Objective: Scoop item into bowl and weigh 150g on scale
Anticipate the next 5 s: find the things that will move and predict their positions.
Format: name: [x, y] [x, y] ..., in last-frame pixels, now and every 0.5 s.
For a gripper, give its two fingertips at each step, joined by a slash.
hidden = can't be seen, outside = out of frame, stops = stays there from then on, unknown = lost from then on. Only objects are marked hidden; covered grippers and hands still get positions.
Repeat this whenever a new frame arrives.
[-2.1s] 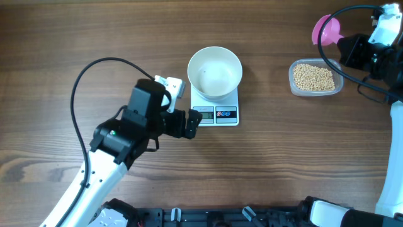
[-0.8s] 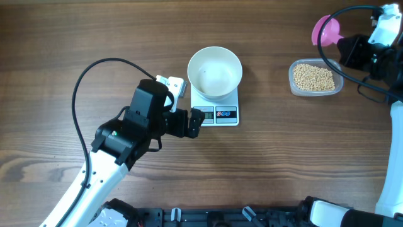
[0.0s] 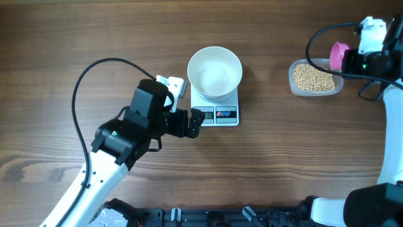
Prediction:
pink measuring scoop: [339, 57] [331, 66] [325, 74] [320, 74] [318, 75] [317, 75] [317, 75] [318, 75] [319, 75] [323, 76] [325, 76]
robot's right gripper: [348, 61]/[348, 61] [340, 68]/[340, 68] [332, 73]/[332, 73] [323, 78]/[323, 78] [320, 78]/[321, 78] [326, 80]/[326, 80] [324, 82]/[324, 82] [328, 80]/[328, 80] [332, 80]/[332, 80] [340, 81]/[340, 81] [345, 84]/[345, 84]

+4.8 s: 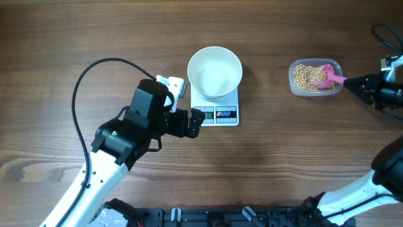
pink measuring scoop: [326, 76] [325, 75] [331, 69] [330, 61] [314, 52] [281, 47] [256, 51] [230, 56] [220, 61] [221, 55] [216, 55]
robot's right gripper: [345, 83]/[345, 83] [345, 82]/[345, 82] [353, 79]/[353, 79] [355, 71]/[355, 71] [338, 62]/[338, 62] [294, 56]/[294, 56] [253, 58]/[254, 58] [240, 56]/[240, 56] [235, 61]/[235, 61] [232, 59]/[232, 59] [227, 60]/[228, 59]

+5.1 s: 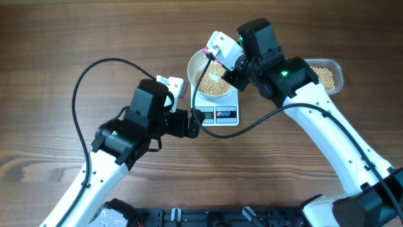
pink measuring scoop: [215, 56] [222, 60] [292, 47] [332, 62] [329, 65] [326, 74] [320, 76] stops
robot's right gripper: [226, 60]/[226, 60] [235, 63]/[235, 63] [314, 52]/[314, 51] [344, 65]/[344, 65] [338, 66]/[339, 66] [336, 73]/[336, 73] [325, 78]/[325, 78] [319, 80]/[319, 80] [315, 82]/[315, 82] [321, 85]/[321, 85] [333, 84]/[333, 84]

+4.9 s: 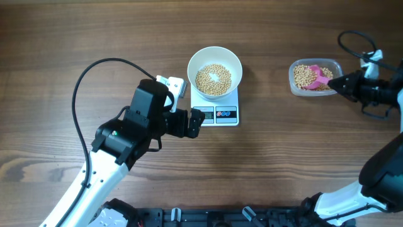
pink measuring scoop: [317, 77] [323, 74] [329, 69] [313, 52] [262, 50] [229, 44] [221, 52] [222, 57] [223, 55] [219, 51] [220, 49]
robot's right gripper: [330, 84]/[330, 84] [340, 82]/[340, 82] [348, 79]/[348, 79] [339, 65]/[339, 65] [288, 60]/[288, 60] [250, 50]/[250, 50] [246, 51]/[246, 51] [243, 54]/[243, 54] [234, 58]/[234, 57] stops

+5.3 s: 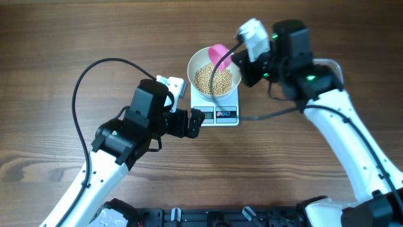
pink measuring scoop: [221, 57] [306, 44] [331, 71] [328, 72] [329, 74] [327, 75] [320, 77] [314, 77] stops
robot's right gripper: [237, 56]/[237, 56] [325, 47]/[325, 47] [343, 69]/[343, 69] [337, 65]/[337, 65] [337, 71]/[337, 71] [334, 73]/[334, 73] [323, 78]/[323, 78] [312, 77]/[312, 77] [314, 78]/[314, 78] [326, 78]/[326, 78] [327, 80]/[327, 80]

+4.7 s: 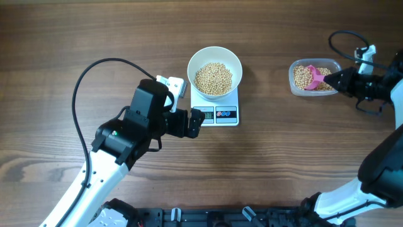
pink measuring scoop: [314, 78] [316, 78] [319, 78] [323, 77] [328, 76] [330, 70] [319, 64] [281, 58] [245, 54] [231, 49] [228, 65]
robot's right gripper: [325, 79]/[325, 79] [329, 80]/[330, 80] [328, 78]/[329, 78] [338, 80]/[338, 80] [350, 82]/[350, 82] [353, 81]/[353, 81] [350, 72]/[350, 72] [306, 63]/[306, 63] [261, 59]/[261, 59] [249, 50]/[249, 50] [233, 55]/[233, 55]

